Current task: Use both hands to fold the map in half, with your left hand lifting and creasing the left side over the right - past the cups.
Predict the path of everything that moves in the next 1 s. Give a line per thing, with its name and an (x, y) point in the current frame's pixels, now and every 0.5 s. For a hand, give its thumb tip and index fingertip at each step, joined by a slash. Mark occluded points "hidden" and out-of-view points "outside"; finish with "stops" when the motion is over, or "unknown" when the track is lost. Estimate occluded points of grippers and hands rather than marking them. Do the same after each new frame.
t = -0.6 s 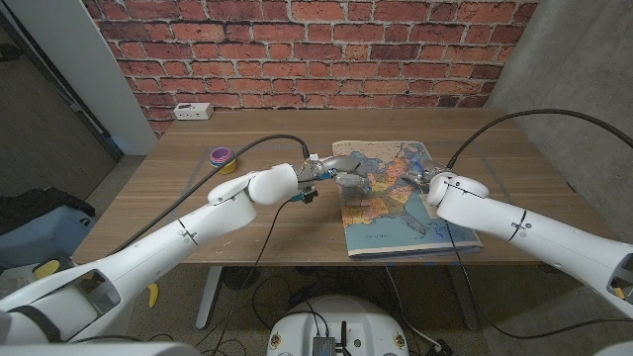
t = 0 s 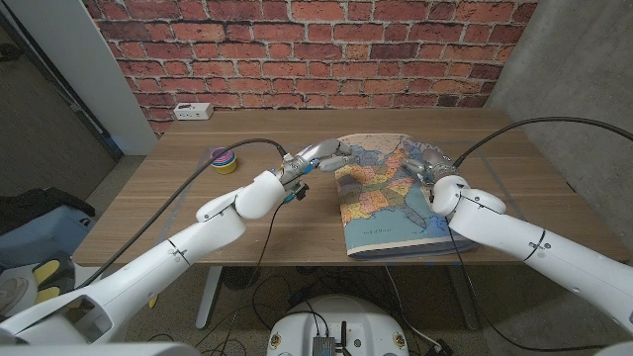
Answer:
left robot hand: (356, 158)/(351, 150) (345, 143)/(349, 135) (322, 131)/(325, 115)
right robot hand: (402, 162)/(405, 144) (401, 145)/(413, 132) (398, 137)/(411, 124)

